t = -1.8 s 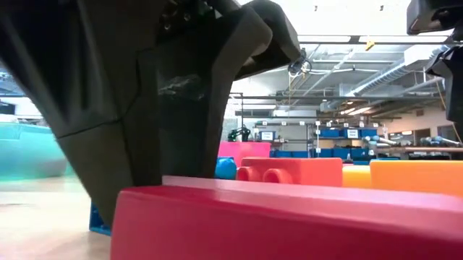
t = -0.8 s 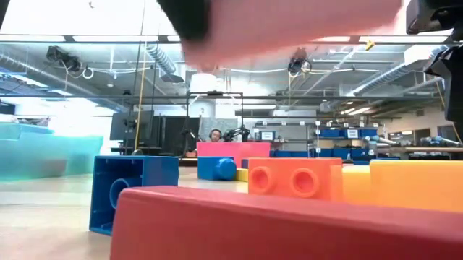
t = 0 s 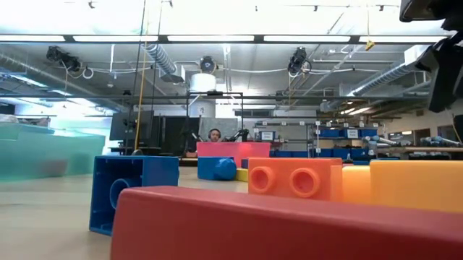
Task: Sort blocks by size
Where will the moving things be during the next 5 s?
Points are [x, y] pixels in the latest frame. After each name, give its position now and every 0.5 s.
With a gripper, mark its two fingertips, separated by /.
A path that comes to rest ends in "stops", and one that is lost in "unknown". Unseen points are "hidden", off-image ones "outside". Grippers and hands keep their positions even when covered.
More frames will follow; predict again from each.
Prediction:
robot's left gripper: outside outside outside outside outside outside outside outside [67, 41]/[59, 31] [214, 55]/[206, 52] [258, 100]/[249, 100]
robot's right gripper: [460, 97]/[433, 111] [452, 79]/[423, 99] [450, 75]/[422, 97] [448, 74]/[420, 96] [435, 75]/[411, 96] [433, 70]/[410, 93] [434, 66]/[410, 91] [405, 70]/[393, 94] [370, 75]/[370, 97] [362, 79]/[367, 101] [373, 91]/[375, 108]

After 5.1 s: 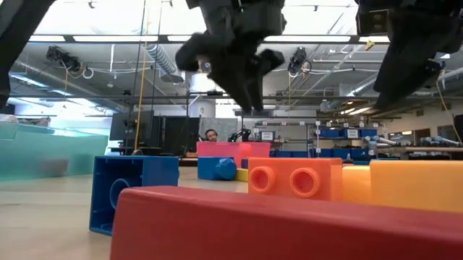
long purple block: [259, 167] [259, 167] [259, 167] hidden hidden [213, 90] hidden hidden hidden hidden hidden
robot's left gripper: [258, 111]/[248, 112] [260, 142]/[241, 146] [266, 159]/[244, 163] [267, 164]/[255, 166] [256, 128]/[248, 129] [211, 94]/[210, 91] [132, 49]/[134, 44] outside outside outside outside
robot's right gripper: [376, 92]/[377, 109] [376, 94]/[380, 111] [378, 96]/[382, 113] [378, 98]/[382, 114] [381, 107]/[381, 118] [388, 109]/[378, 115] [409, 106]/[395, 114] [397, 85]/[383, 99] [368, 57]/[362, 81] [353, 26]/[350, 58] [353, 25]/[351, 58]

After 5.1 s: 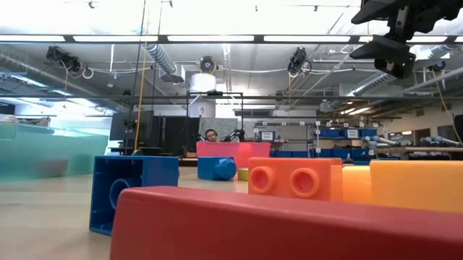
robot's left gripper: outside outside [216, 46]/[220, 38] [216, 76]/[217, 74] [211, 108]/[212, 106] [205, 90]/[207, 88] [211, 84]/[214, 82] [226, 78]/[228, 76] [256, 77]/[259, 75] [264, 52]/[270, 55] [266, 41]/[275, 43]
robot's right gripper: [353, 25]/[350, 57] [354, 26]/[349, 59] [333, 50]/[331, 75] [306, 70]/[310, 87] [281, 101]/[291, 109] [312, 150]/[323, 152] [323, 173]/[330, 171] [298, 141]/[303, 144] [282, 85]/[286, 94] [269, 46]/[269, 59] [265, 35]/[265, 49]

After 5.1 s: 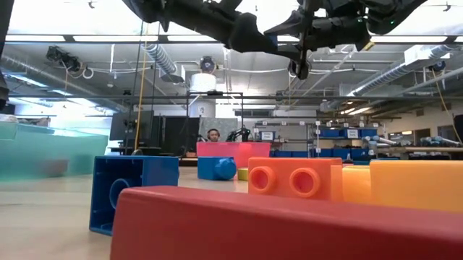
small blue block: [270, 43] [270, 41] [271, 40] [265, 40] [258, 40] hidden hidden hidden hidden hidden hidden
robot's left gripper: [268, 45]/[277, 48] [273, 42]/[281, 43] [275, 41]/[281, 42] [274, 44]/[280, 46] [234, 52]/[241, 50] [144, 72]/[153, 66] [40, 115]/[51, 116] [25, 140]/[37, 143] [26, 141]/[37, 145] [59, 108]/[70, 110] [133, 80]/[148, 71]
robot's right gripper: [265, 33]/[265, 47] [265, 32]/[264, 46] [265, 32]/[265, 47] [267, 34]/[266, 54] [282, 74]/[286, 92] [289, 76]/[292, 94] [291, 71]/[293, 90] [291, 71]/[293, 90] [280, 64]/[283, 83] [275, 58]/[279, 73] [333, 86]/[327, 93]

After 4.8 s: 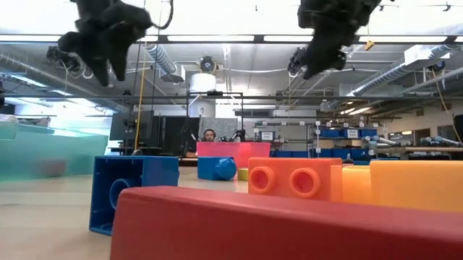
small blue block: hidden hidden hidden [316, 153] [307, 103] [292, 56] [278, 34] [272, 20] [271, 18] [272, 17] [264, 41]
robot's left gripper: [107, 86]/[122, 81] [156, 73]/[170, 60] [172, 94]/[188, 80] [190, 96]/[206, 81] [245, 83]/[258, 67] [272, 43]/[281, 36] [270, 21]/[279, 26] [273, 9]/[283, 13] [274, 8]/[282, 11] [274, 8]/[282, 10] [271, 13]/[279, 16]
robot's right gripper: [305, 67]/[307, 79] [351, 117]/[330, 120] [343, 165]/[311, 159] [333, 179]/[317, 176] [310, 99]/[306, 103] [281, 30]/[281, 43] [269, 18]/[270, 33] [268, 12]/[268, 27] [268, 6]/[267, 21] [268, 4]/[267, 21] [269, 8]/[269, 29]

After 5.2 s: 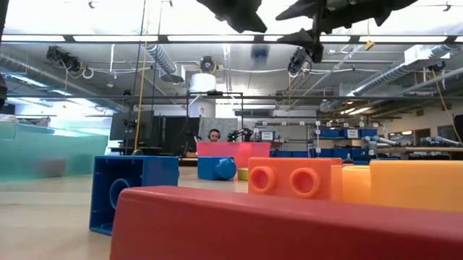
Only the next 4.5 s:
small blue block: [260, 53] [229, 158] hidden hidden hidden hidden hidden hidden hidden hidden
small red block: hidden hidden hidden hidden hidden hidden [313, 92] [302, 27] [296, 9] [295, 10]
robot's left gripper: [258, 23]/[266, 28] [235, 55]/[242, 55] [240, 54]/[247, 53] [240, 54]/[248, 52] [240, 54]/[248, 53] [243, 55]/[250, 52] [251, 44]/[257, 43] [266, 25]/[276, 25] [286, 9]/[300, 10] [287, 8]/[302, 9]
robot's right gripper: [277, 19]/[278, 40] [287, 37]/[288, 55] [291, 51]/[289, 66] [289, 118]/[282, 123] [291, 171]/[283, 167] [290, 168]/[287, 166] [314, 93]/[316, 99] [296, 14]/[294, 30] outside/[289, 17] [292, 1]/[288, 18]

